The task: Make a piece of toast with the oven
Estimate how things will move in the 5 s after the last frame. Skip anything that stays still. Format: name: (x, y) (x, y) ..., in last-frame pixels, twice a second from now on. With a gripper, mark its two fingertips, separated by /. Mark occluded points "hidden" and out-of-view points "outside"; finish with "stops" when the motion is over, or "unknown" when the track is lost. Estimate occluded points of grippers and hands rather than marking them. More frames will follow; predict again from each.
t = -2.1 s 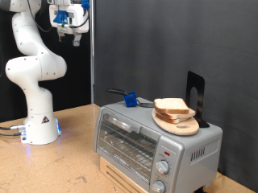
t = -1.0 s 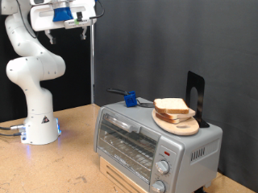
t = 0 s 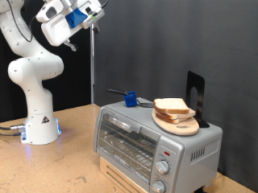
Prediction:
glass oven door with handle: (125, 145) (125, 145) (125, 145) (125, 145) (125, 145) (125, 145) (125, 145) (121, 147) (116, 151) (114, 153) (115, 153)
gripper: (77, 49)/(95, 34) (81, 58)/(99, 43) (88, 85)/(106, 71) (94, 102)/(112, 87) (93, 106)/(112, 92) (93, 123)/(114, 110) (94, 130)/(114, 116) (84, 133)/(105, 120) (72, 152)/(96, 141) (71, 156)/(94, 144) (73, 149)/(95, 135)

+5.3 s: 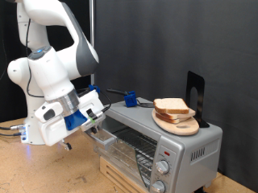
glass oven door with handle: (115, 152) (113, 155) (110, 158) (105, 164) (101, 172) (99, 178) (98, 183) stops
gripper: (71, 148)/(94, 134) (67, 148)/(90, 135) (59, 150)/(83, 141) (51, 156)/(77, 148) (41, 169)/(68, 163) (36, 185)/(64, 181) outside/(64, 191) outside/(64, 187) (33, 184)/(61, 175) (42, 172)/(67, 157) (61, 140)/(80, 119)

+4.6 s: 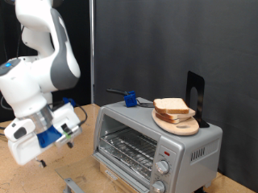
gripper: (45, 166)/(69, 150) (65, 134)/(82, 112) (73, 116)/(90, 95) (94, 99)/(104, 78) (103, 82)/(106, 70) (112, 72)/(113, 61) (119, 59)/(118, 53) (118, 60)/(120, 53) (117, 63)/(120, 55) (117, 65)/(120, 59) (120, 68)/(121, 62)

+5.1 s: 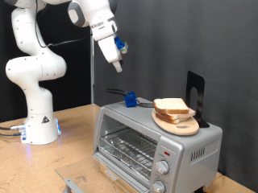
gripper: (120, 70)/(121, 65) (119, 82)/(121, 77) (121, 90)/(123, 85) (126, 96)/(127, 91) (128, 100)/(129, 95) (131, 103)/(131, 96) (132, 102)/(132, 96) (132, 102)/(132, 98) (132, 102)/(133, 98) (131, 103)/(132, 98) (130, 105)/(131, 98)

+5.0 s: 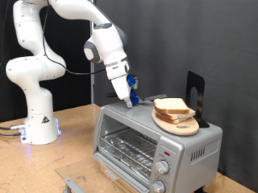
gripper: (130, 105)/(131, 98) (132, 102)/(132, 95) (130, 98)/(130, 91) (129, 101)/(128, 94) (131, 101)/(130, 94) (132, 102)/(131, 94) (131, 102)/(131, 95) (132, 101)/(132, 96) (132, 102)/(133, 97) (131, 106)/(134, 100) (134, 103)/(134, 94)

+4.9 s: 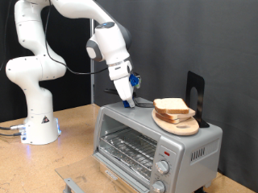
black spatula with blue grip block: (132, 99) (132, 99) (132, 99) (132, 99) (132, 99) (132, 99) (132, 99) (132, 99) (132, 98) (132, 95) (132, 90)
gripper: (133, 105)/(134, 97) (132, 96)/(132, 88) (129, 92)/(128, 85) (126, 88)/(123, 81) (124, 94)/(122, 88) (125, 98)/(123, 92) (127, 100)/(125, 95) (129, 102)/(127, 96) (129, 101)/(128, 97) (129, 101)/(128, 98) (129, 94)/(128, 90)

